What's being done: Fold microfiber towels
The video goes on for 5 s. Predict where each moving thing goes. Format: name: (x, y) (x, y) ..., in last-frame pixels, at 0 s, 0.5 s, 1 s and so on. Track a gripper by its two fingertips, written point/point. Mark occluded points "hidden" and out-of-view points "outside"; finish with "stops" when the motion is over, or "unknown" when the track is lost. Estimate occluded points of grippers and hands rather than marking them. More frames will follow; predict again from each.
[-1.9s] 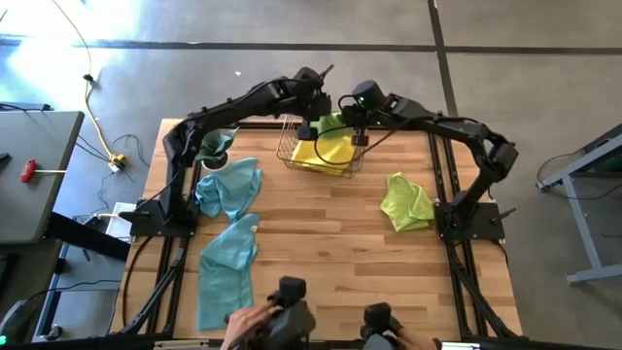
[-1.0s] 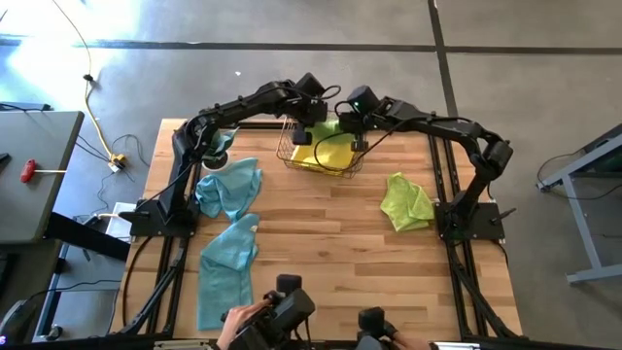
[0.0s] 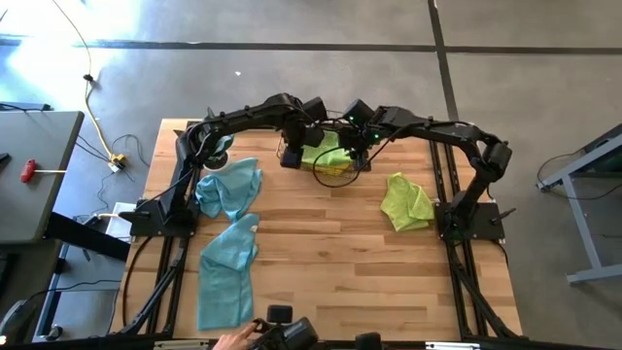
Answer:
lime green microfiber towel: (406, 203) (406, 203) (406, 203) (400, 207) (385, 219) (373, 228) stops
robot's left gripper: (299, 147)/(297, 154) (303, 151)/(302, 158) (301, 209)/(298, 217) (290, 251)/(287, 261) (293, 266)/(291, 277) (314, 273)/(311, 283) (275, 267)/(274, 273) (305, 242)/(305, 248) (307, 239)/(306, 246) stops
robot's right gripper: (347, 156)/(346, 148) (363, 171)/(364, 163) (395, 214)/(398, 207) (377, 231)/(380, 224) (369, 275)/(366, 268) (376, 259)/(376, 251) (380, 259)/(380, 250) (376, 239)/(378, 231) (368, 220)/(373, 212) (368, 212)/(376, 205) (370, 217)/(374, 212)

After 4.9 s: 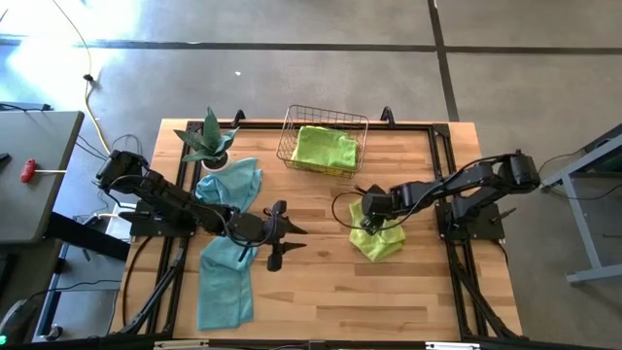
lime green microfiber towel: (375, 230) (363, 232) (350, 233) (338, 234) (338, 233) (337, 231) (335, 231) stops
robot's left gripper: (308, 235)/(307, 245) (307, 232)/(307, 242) (311, 227)/(311, 237) (323, 213)/(327, 228) (329, 208)/(334, 222) (319, 206)/(326, 219) (322, 207)/(326, 215) (324, 216)/(324, 216) (325, 234)/(325, 234) (317, 232)/(317, 232) (316, 229)/(316, 229)
robot's right gripper: (370, 216)/(376, 210) (364, 222)/(364, 221) (342, 227)/(342, 227) (337, 218)/(337, 218) (333, 215)/(333, 215) (335, 216)/(335, 216) (334, 216)/(334, 216) (334, 216)/(334, 216) (336, 232)/(338, 223) (352, 249)/(352, 239) (358, 241)/(358, 232)

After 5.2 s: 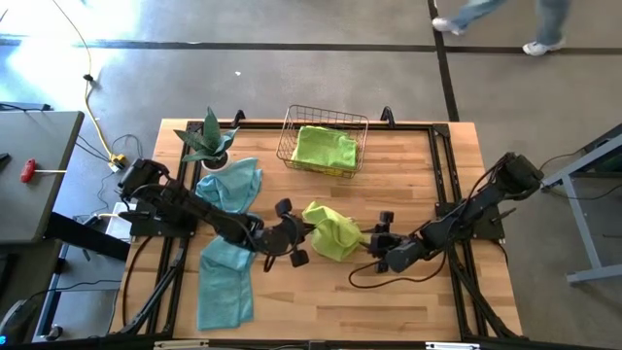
lime green microfiber towel: (332, 231) (332, 231) (330, 230) (330, 230) (326, 234) (328, 239) (324, 217) (325, 200) (333, 204) (333, 196) (332, 182)
robot's left gripper: (317, 227)/(317, 227) (317, 225)/(317, 225) (317, 225)/(317, 225) (317, 225)/(317, 225) (308, 230)/(308, 230) (300, 230)/(300, 230) (299, 211)/(299, 211) (299, 175)/(299, 175) (300, 178)/(300, 178) (304, 167)/(304, 167) (303, 166)/(303, 166)
robot's right gripper: (359, 243)/(360, 233) (355, 240)/(357, 231) (354, 233)/(357, 225) (353, 226)/(353, 224) (349, 232)/(349, 231) (357, 224)/(357, 224) (371, 205)/(371, 205) (371, 180)/(371, 180) (389, 188)/(389, 188) (385, 159)/(385, 159) (385, 153)/(385, 153)

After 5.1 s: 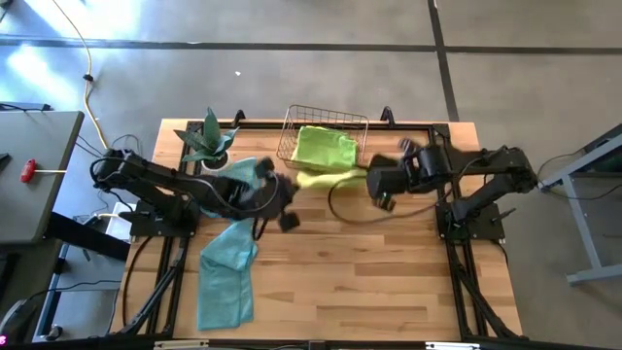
lime green microfiber towel: (331, 180) (330, 220) (328, 251) (328, 246) (328, 241) (328, 238) (328, 237) (325, 235) (326, 237) stops
robot's left gripper: (302, 187)/(302, 187) (299, 283)/(299, 283) (298, 281)/(298, 281) (288, 249)/(288, 249) (284, 234)/(284, 234) (283, 230)/(283, 230) (281, 224)/(283, 229) (288, 238)/(289, 246) (297, 247)/(297, 252) (299, 250)/(299, 251) (299, 258)/(299, 258)
robot's right gripper: (383, 172)/(383, 172) (382, 262)/(382, 262) (378, 264)/(378, 264) (368, 230)/(368, 230) (362, 212)/(362, 212) (359, 209)/(359, 209) (359, 209)/(359, 202) (372, 222)/(374, 213) (370, 233)/(372, 225) (372, 231)/(376, 225) (365, 222)/(372, 216)

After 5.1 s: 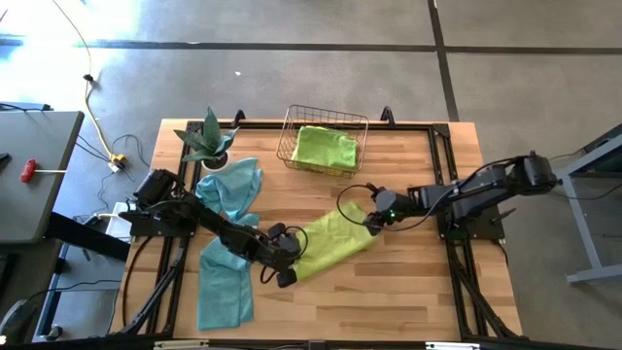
lime green microfiber towel: (328, 241) (330, 241) (331, 242) (359, 235) (363, 236) (357, 240) (349, 246) (342, 251) (337, 256) (333, 261) (332, 264)
robot's left gripper: (299, 258)/(299, 258) (301, 258)/(301, 258) (301, 260)/(301, 260) (303, 270)/(303, 270) (303, 272)/(303, 272) (304, 272)/(304, 272) (310, 265)/(310, 265) stops
robot's right gripper: (363, 224)/(370, 218) (357, 227)/(362, 222) (362, 227)/(362, 226) (386, 214)/(386, 214) (381, 217)/(381, 217) (356, 244)/(356, 244) (354, 235)/(354, 235) (338, 247)/(338, 247) (336, 258)/(336, 258) (328, 276)/(331, 269) (338, 283)/(339, 274)

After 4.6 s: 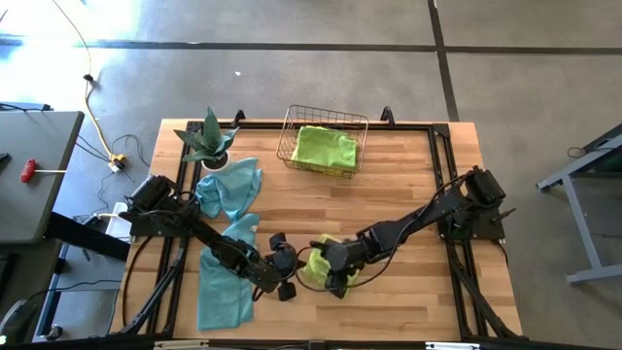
lime green microfiber towel: (331, 262) (332, 264) (334, 264) (335, 264) (335, 264) (335, 264) (335, 264) (334, 262) (333, 261) (330, 237) (315, 185)
robot's left gripper: (306, 265)/(306, 265) (306, 265)/(306, 265) (304, 274)/(304, 277) (308, 275)/(308, 287) (309, 271)/(310, 283) (309, 270)/(310, 283) (309, 271)/(310, 283) (309, 271)/(310, 283) (308, 276)/(308, 289) (307, 279)/(308, 291) (311, 270)/(311, 282)
robot's right gripper: (326, 284)/(330, 276) (344, 286)/(343, 275) (352, 299)/(348, 288) (353, 299)/(348, 290) (356, 303)/(352, 294) (350, 301)/(344, 287) (345, 300)/(340, 284) (341, 291)/(339, 280) (340, 282)/(340, 281) (338, 239)/(338, 239) (321, 185)/(321, 185)

